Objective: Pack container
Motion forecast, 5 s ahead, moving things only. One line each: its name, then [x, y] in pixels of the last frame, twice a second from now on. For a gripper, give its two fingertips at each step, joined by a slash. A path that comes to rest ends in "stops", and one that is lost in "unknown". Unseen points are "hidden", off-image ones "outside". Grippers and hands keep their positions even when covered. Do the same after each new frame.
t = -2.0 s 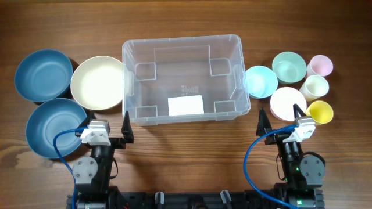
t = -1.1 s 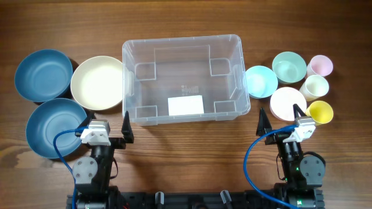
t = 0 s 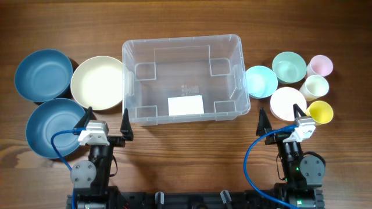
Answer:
robot's left gripper: [92, 108]/[124, 109] [52, 103]/[91, 93] [72, 92]/[108, 85] [47, 169]/[58, 133] [52, 174]/[51, 139] [48, 172]/[49, 140] [52, 172]/[53, 146] [54, 170]/[55, 146] [55, 166]/[56, 149] [58, 165]/[58, 152] [60, 154]/[60, 154]

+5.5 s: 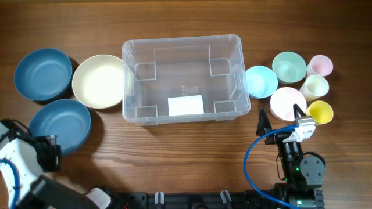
large dark blue bowl: [60, 127] [44, 118] [92, 76] [141, 66] [169, 61] [169, 72] [169, 83] stops
robot's left gripper: [60, 156]/[60, 156] [47, 150]/[47, 150] [77, 100]/[77, 100] [114, 79]/[114, 79] [140, 71]/[140, 71] [143, 81]/[143, 81] [138, 83]/[148, 81] [131, 71]/[142, 68] [43, 104]/[60, 81] [62, 108]/[71, 93] [75, 110]/[84, 95]

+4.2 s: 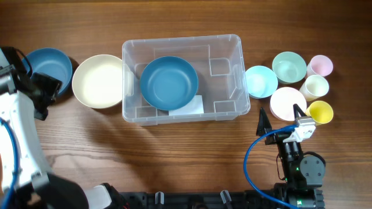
large cream bowl: [101, 81] [101, 81] [101, 81] [101, 83] [92, 79] [94, 67] [125, 62] [163, 67] [175, 76] [174, 82] [174, 81]
robot's left gripper: [48, 108]/[58, 88] [70, 108]/[79, 93] [80, 114]/[88, 99] [92, 104]/[92, 104] [83, 107]/[83, 107] [62, 102]/[62, 102] [122, 77]/[122, 77] [145, 75]/[145, 75] [146, 77]/[149, 76] [140, 77]/[152, 74] [69, 84]/[81, 73]

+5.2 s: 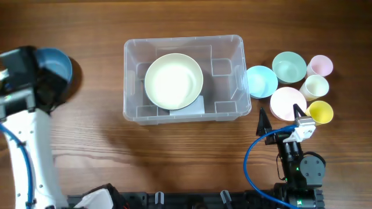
large dark blue bowl: [43, 74] [43, 74] [43, 74] [51, 75] [64, 56] [114, 43] [176, 68] [173, 81] stops
robot's left gripper: [48, 95]/[57, 81] [43, 110]/[47, 96] [50, 105]/[52, 93] [54, 99]/[54, 99] [34, 84]/[34, 84] [104, 65]/[105, 65] [147, 77]/[147, 77] [143, 80]/[153, 76] [110, 70]/[123, 64] [39, 98]/[62, 70] [38, 99]/[61, 70]

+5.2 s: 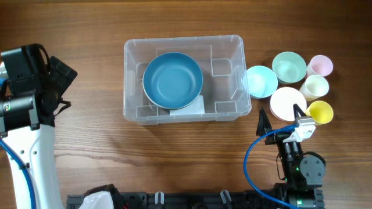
robot's right gripper: [263, 108]/[293, 105] [263, 108]/[294, 105] [268, 105]/[297, 103] [279, 78]/[311, 83] [266, 79]/[295, 87] [261, 75]/[285, 89] [274, 89]/[299, 103] [269, 102]/[294, 111] [265, 105]/[288, 109] [267, 106]/[285, 108] [273, 108]/[277, 109]

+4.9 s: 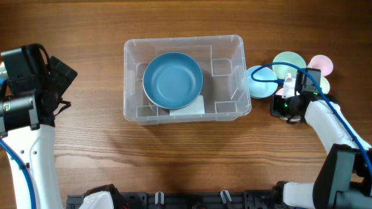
small pink bowl: [289, 104] [287, 105] [281, 102] [259, 83] [237, 64] [220, 55] [224, 59] [219, 62] [216, 65] stops
robot's right gripper: [272, 108]/[278, 109] [275, 109]/[276, 109] [270, 97]/[270, 97] [258, 86]/[259, 86] [224, 78]/[224, 78] [208, 71]/[209, 71] [213, 75]/[213, 75] [210, 76]/[210, 76] [207, 81]/[213, 70] [210, 81]/[217, 72] [210, 80]/[210, 80]

